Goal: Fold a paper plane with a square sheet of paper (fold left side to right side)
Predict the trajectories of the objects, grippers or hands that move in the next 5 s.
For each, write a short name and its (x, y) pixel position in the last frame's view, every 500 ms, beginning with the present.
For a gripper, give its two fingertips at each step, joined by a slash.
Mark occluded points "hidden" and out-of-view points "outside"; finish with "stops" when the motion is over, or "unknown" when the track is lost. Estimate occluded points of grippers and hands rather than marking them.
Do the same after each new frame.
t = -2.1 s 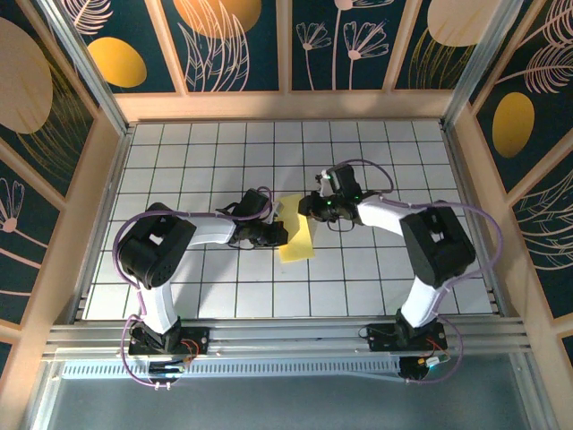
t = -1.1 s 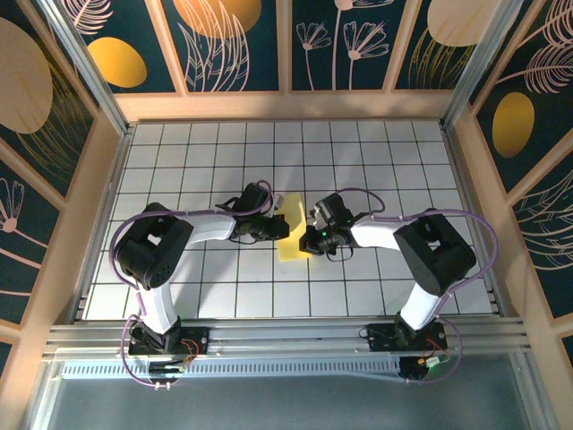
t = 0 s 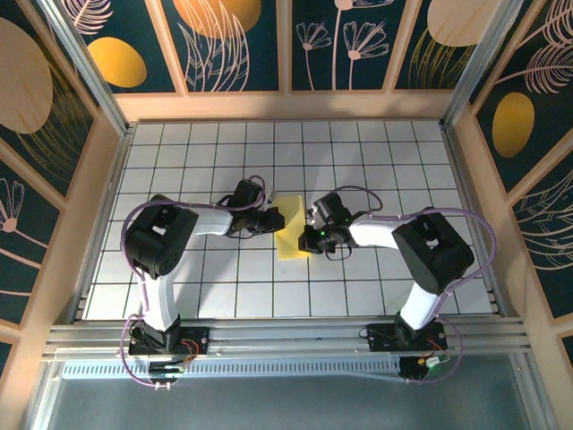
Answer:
robot's left gripper: (283, 225)/(283, 225) (277, 216)/(277, 216) (266, 203)/(266, 203) (280, 214)/(280, 214) (285, 212)/(285, 212) (282, 209)/(282, 209) (271, 199)/(271, 199) (264, 196)/(264, 196) (278, 205)/(278, 205) (280, 203)/(280, 203) (276, 200)/(276, 200)

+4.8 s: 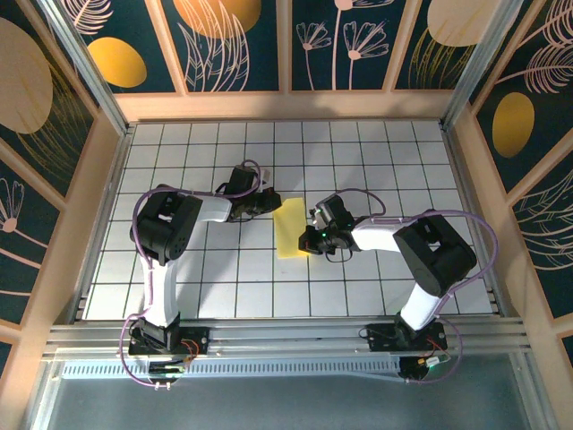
robot's left gripper: (279, 202)/(279, 202) (272, 195)/(272, 195) (275, 207)/(275, 207) (279, 219)/(279, 219) stops
robot's right gripper: (301, 248)/(301, 248) (301, 248)/(301, 248) (300, 248)/(300, 248) (300, 248)/(300, 248) (306, 233)/(315, 237) (308, 249)/(317, 253) (304, 249)/(312, 252) (304, 247)/(311, 251) (306, 248)/(315, 252) (299, 252)/(307, 256) (300, 248)/(308, 252)

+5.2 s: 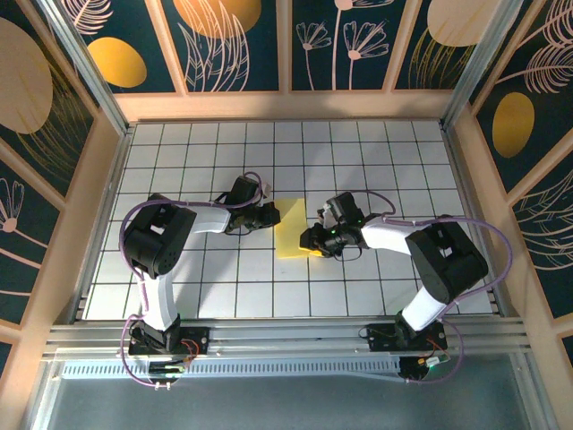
robot's left gripper: (278, 219)/(278, 219) (279, 219)/(279, 219) (278, 219)/(280, 219) (266, 197)/(276, 198) (288, 237)/(303, 248) (300, 240)/(315, 255) (305, 247)/(305, 247) (305, 239)/(305, 239) (299, 242)/(299, 242) (299, 241)/(299, 241) (291, 239)/(291, 239)
robot's right gripper: (300, 247)/(308, 251) (299, 236)/(306, 240) (298, 222)/(302, 225) (301, 224)/(301, 224) (301, 222)/(301, 222) (301, 222)/(301, 222) (302, 223)/(302, 223) (318, 198)/(323, 201) (318, 236)/(318, 236) (308, 252)/(308, 252) (309, 254)/(309, 254)

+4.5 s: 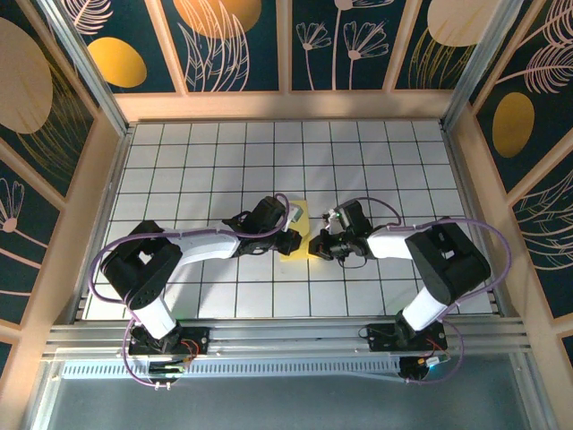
robot's left gripper: (299, 241)/(299, 241) (291, 239)/(291, 239) (285, 237)/(285, 237) (283, 237)/(283, 237) (284, 230)/(284, 230) (283, 232)/(283, 232) stops

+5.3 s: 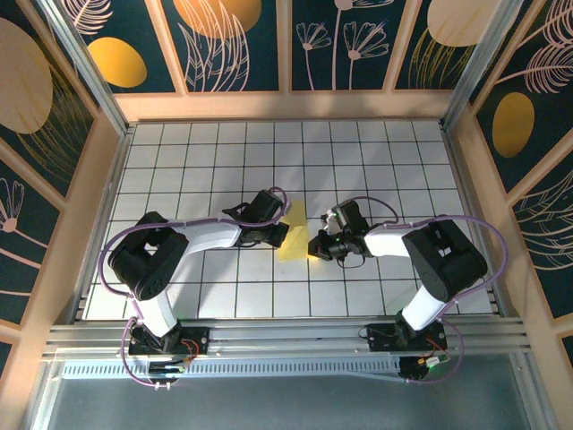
robot's left gripper: (282, 233)/(282, 233) (281, 233)/(281, 233) (280, 235)/(280, 235) (280, 235)/(280, 235) (281, 234)/(281, 234) (281, 234)/(281, 234) (281, 234)/(281, 234) (281, 234)/(281, 234) (281, 234)/(281, 234) (278, 219)/(284, 221) (288, 245)/(288, 245)
robot's right gripper: (308, 253)/(308, 253) (308, 253)/(308, 253) (307, 253)/(307, 253) (307, 253)/(307, 253) (305, 247)/(305, 247) (295, 234)/(295, 234) (290, 234)/(290, 234) (292, 237)/(292, 237) stops

